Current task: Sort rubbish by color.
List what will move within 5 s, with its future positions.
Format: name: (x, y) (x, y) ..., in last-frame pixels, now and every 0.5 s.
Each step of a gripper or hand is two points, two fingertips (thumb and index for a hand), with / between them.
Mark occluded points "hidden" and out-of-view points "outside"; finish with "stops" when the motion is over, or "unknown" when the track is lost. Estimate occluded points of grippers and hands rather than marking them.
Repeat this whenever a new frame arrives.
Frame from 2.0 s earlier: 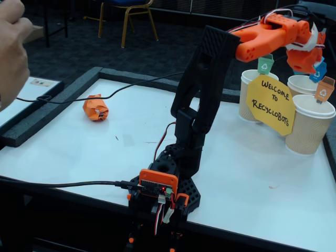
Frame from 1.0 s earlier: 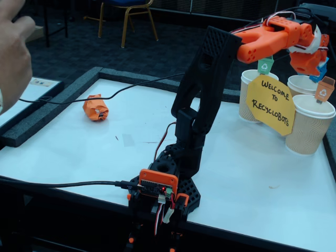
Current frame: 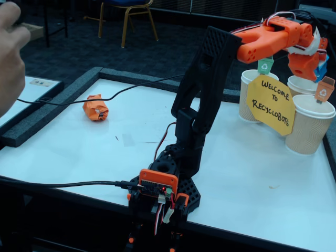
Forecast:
blue crumpled paper: (312, 69) (311, 71) (311, 71) (311, 71) (306, 75) (305, 78) (308, 75) (310, 70) (308, 76) (306, 80) (306, 80)
hand on the left: (1, 16)/(10, 5) (1, 17)/(9, 5) (1, 19)/(12, 6) (1, 21)/(15, 7) (2, 36)/(18, 24) (5, 41)/(22, 29) (5, 32)/(20, 20) (1, 23)/(13, 12) (3, 35)/(16, 25) (5, 45)/(18, 35) (4, 47)/(19, 38)
gripper: (318, 75)/(322, 66) (315, 79)/(320, 70) (315, 79)/(317, 75) (315, 79)/(316, 77) (315, 80)/(318, 74) (317, 85)/(319, 81) (318, 81)/(319, 80) (319, 76)/(321, 71) (319, 83)/(325, 72) (317, 85)/(318, 84) (316, 87)/(325, 72)

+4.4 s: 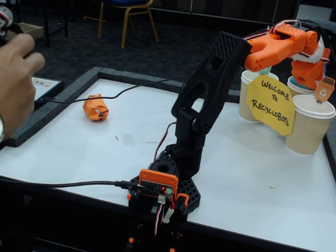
hand on the left: (5, 44)/(18, 35) (4, 47)/(19, 37) (3, 49)/(19, 40) (2, 51)/(19, 42) (2, 38)/(16, 28) (1, 23)/(13, 13) outside outside outside outside outside
hand on the right: outside outside outside (248, 9)/(246, 19) (303, 57)/(298, 66) (312, 71)/(304, 79) (224, 56)/(218, 64) (76, 28)/(71, 35) outside outside outside
gripper: (318, 86)/(318, 85) (316, 87)/(324, 74) (317, 87)/(317, 86) (316, 87)/(317, 87) (317, 86)/(317, 86) (317, 84)/(317, 84) (321, 74)/(322, 72) (316, 75)/(317, 74) (302, 48)/(302, 48) (268, 57)/(268, 57) (258, 65)/(258, 65)

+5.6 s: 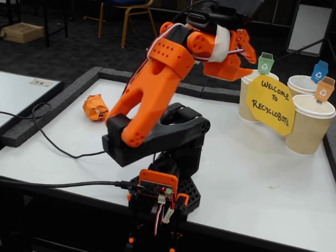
orange crumpled paper: (96, 108) (96, 108) (96, 108) (96, 108) (96, 108) (96, 108) (96, 108) (96, 108) (98, 108) (103, 96) (121, 79)
gripper: (252, 70)/(252, 70) (213, 71)/(213, 71) (171, 70)/(171, 70) (141, 77)/(141, 77) (135, 81)/(135, 81) (129, 97)/(129, 97) (111, 107)/(110, 106) (107, 116)/(96, 105) (102, 116)/(99, 113) (105, 108)/(103, 106) (118, 84)/(116, 81)

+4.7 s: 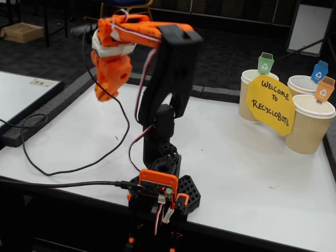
orange crumpled paper: (106, 88) (131, 73) (156, 59) (191, 63) (226, 67) (250, 71) (257, 73) (261, 72) (264, 67) (260, 55) (277, 58)
gripper: (108, 96)/(106, 94) (134, 72)/(133, 69) (157, 64)/(157, 60) (178, 62)/(178, 58) (221, 72)/(222, 68) (248, 81)/(249, 78) (255, 81)/(256, 77) (256, 80)/(258, 76) (259, 78)/(261, 74) (255, 62)/(257, 58) (269, 60)/(271, 56)

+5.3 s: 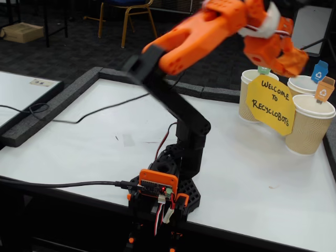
orange crumpled paper: (290, 62) (319, 88) hidden hidden hidden hidden hidden hidden hidden hidden hidden
gripper: (288, 71)/(290, 68) (311, 92)/(313, 89) (311, 93)/(321, 81) (305, 96)/(310, 91) (280, 89)/(280, 89) (266, 84)/(266, 84) (257, 83)/(257, 83) (200, 75)/(200, 75) (153, 73)/(153, 73) (144, 74)/(144, 74) (185, 81)/(185, 81)

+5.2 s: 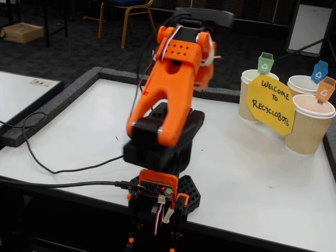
gripper: (207, 84)/(207, 84) (238, 82)/(238, 82) (244, 59)/(244, 59) (246, 58)/(246, 58) (229, 94)/(229, 94) (204, 123)/(204, 123) (200, 128)/(200, 128) (198, 127)/(198, 127) (197, 130)/(197, 130) (194, 134)/(194, 134) (194, 134)/(194, 133)

